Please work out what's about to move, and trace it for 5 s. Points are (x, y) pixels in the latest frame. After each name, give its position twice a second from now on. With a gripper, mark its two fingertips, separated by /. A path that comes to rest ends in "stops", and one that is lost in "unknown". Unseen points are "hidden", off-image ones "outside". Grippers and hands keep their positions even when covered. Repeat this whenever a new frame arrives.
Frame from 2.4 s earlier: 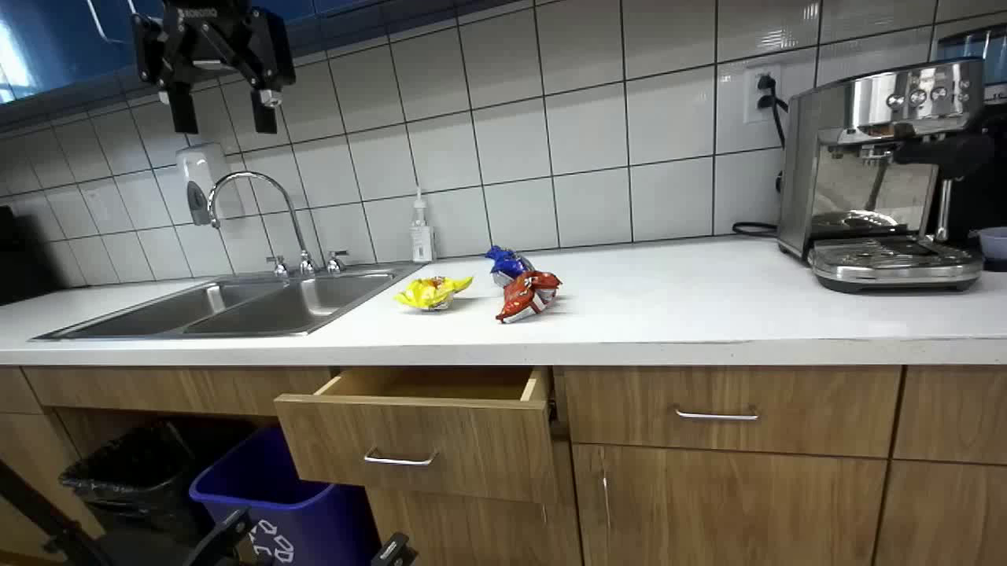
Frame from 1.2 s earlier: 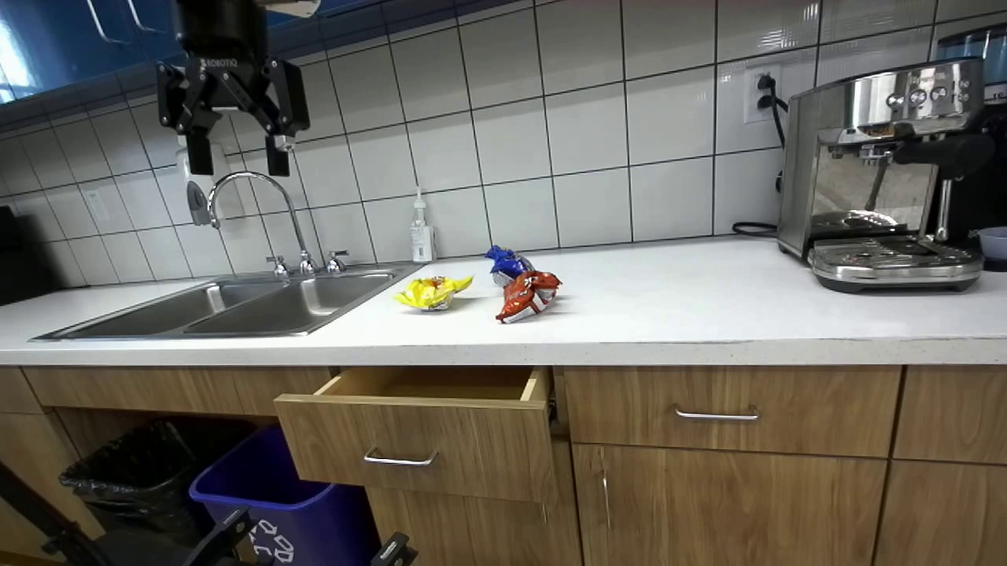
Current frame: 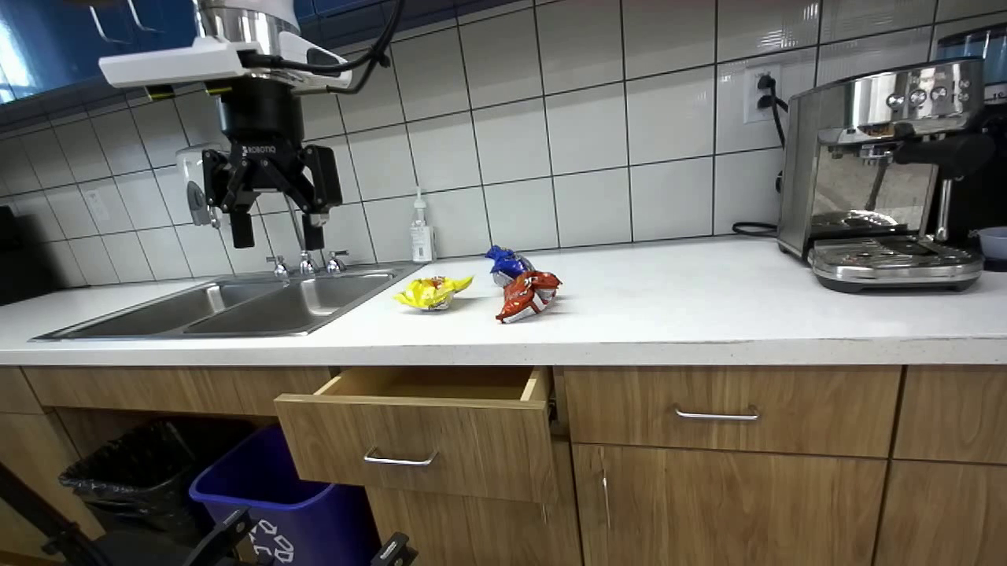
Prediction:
gripper: (317, 248)/(249, 247) (317, 251)/(249, 250) (317, 251)/(249, 250) (334, 273)/(266, 275) (361, 302)/(296, 305) (381, 319)/(318, 324) (386, 324)/(324, 329) (397, 332)/(335, 339) (411, 347)/(353, 354) (425, 361)/(371, 366) (430, 378)/(378, 381)

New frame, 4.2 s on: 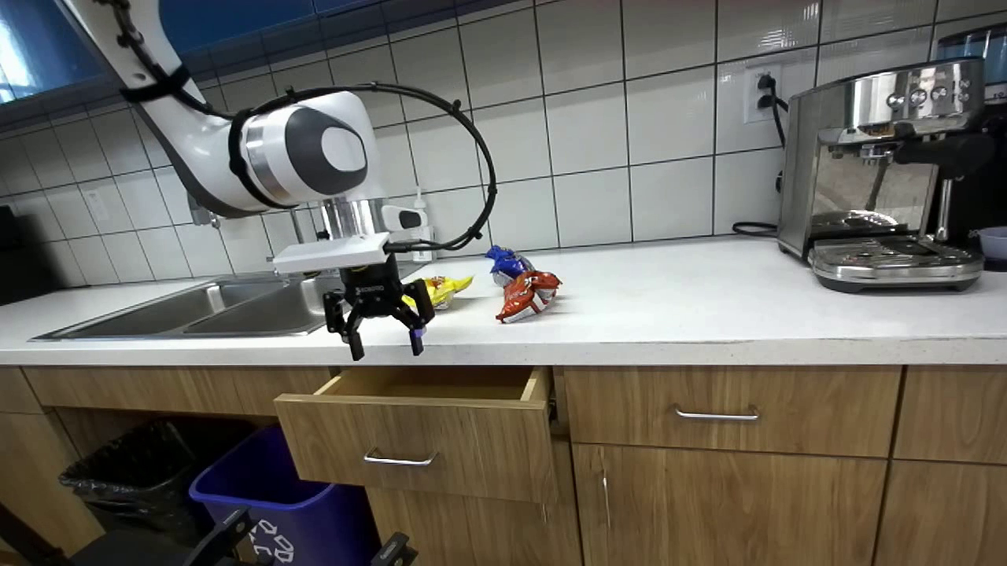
wooden drawer with metal handle: (422, 431) (422, 431) (422, 431) (421, 431) (420, 433) (418, 435) (412, 443) (403, 455) (396, 462) stops
gripper: (417, 353)/(360, 359) (428, 368)/(374, 371) (432, 383)/(380, 386) (431, 396)/(379, 397) (429, 401)/(377, 402) (425, 406)/(372, 407) (416, 417)/(362, 417) (404, 432)/(347, 432) (397, 437)/(338, 437) (395, 392)/(337, 393) (389, 326)/(331, 327)

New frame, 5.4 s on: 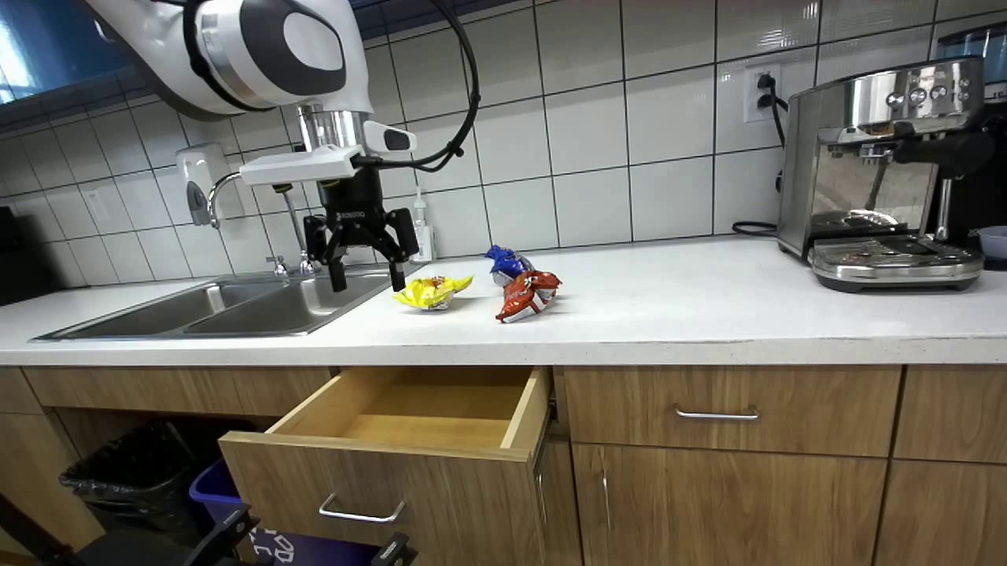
gripper: (399, 290)/(343, 292) (398, 295)/(341, 297) (398, 295)/(341, 297) (416, 284)/(359, 287) (472, 256)/(415, 262) (506, 248)/(452, 255) (535, 251)/(485, 259) (546, 264)/(497, 273) (553, 270)/(505, 279) (554, 273)/(507, 282) (543, 281)/(524, 285)

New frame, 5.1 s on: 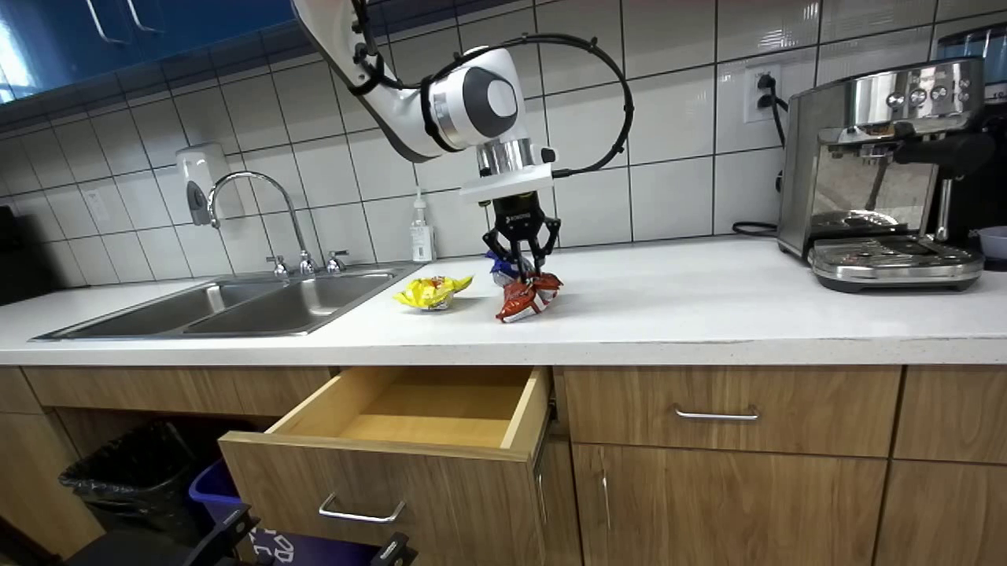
red chip bag: (529, 296) (530, 295) (533, 280) (522, 276) (501, 285) (470, 296) (445, 317) (436, 342) (441, 365) (450, 387) (461, 403)
gripper: (541, 282)/(526, 285) (534, 283)/(533, 283) (534, 269)/(533, 269) (524, 262)/(524, 262) (503, 271)/(502, 271) (471, 279)/(470, 279) (445, 299)/(444, 299) (434, 324)/(434, 324) (438, 346)/(438, 346) (449, 372)/(449, 372) (458, 382)/(458, 382)

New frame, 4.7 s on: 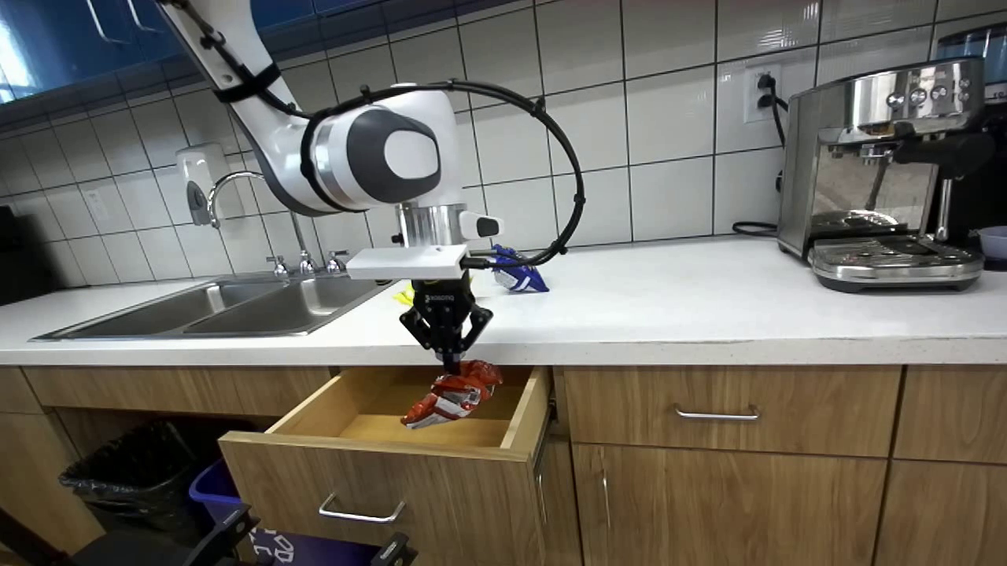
red chip bag: (453, 395) (464, 407) (476, 419) (485, 429) stops
gripper: (453, 378)/(453, 378) (460, 383)/(457, 383) (479, 378)/(443, 377) (491, 344)/(436, 344) (487, 298)/(432, 299) (485, 289)/(430, 290) (485, 289)/(430, 290) (486, 283)/(432, 284) (498, 260)/(446, 263) (511, 247)/(462, 251) (527, 235)/(480, 241)

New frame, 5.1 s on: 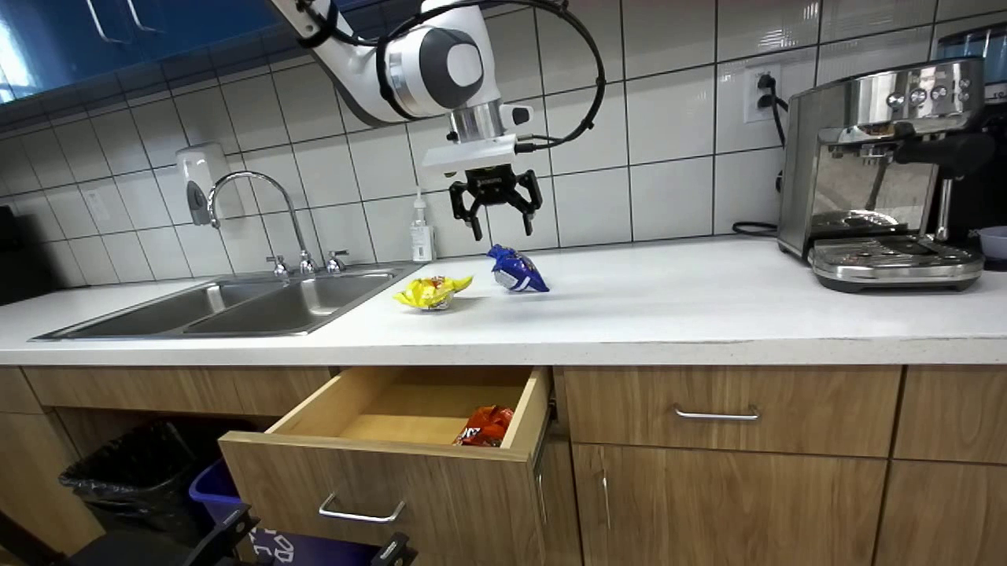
blue chip bag: (516, 270) (516, 270) (516, 270) (517, 270) (518, 270) (518, 270) (520, 270) (527, 270) (532, 269) (531, 263) (519, 249)
gripper: (529, 235)/(483, 242) (539, 241)/(495, 249) (545, 244)/(502, 252) (549, 250)/(508, 259) (552, 253)/(511, 262) (553, 252)/(512, 261) (553, 254)/(515, 262) (542, 261)/(528, 264) (537, 264)/(536, 264) (538, 261)/(537, 261) (527, 243)/(526, 243)

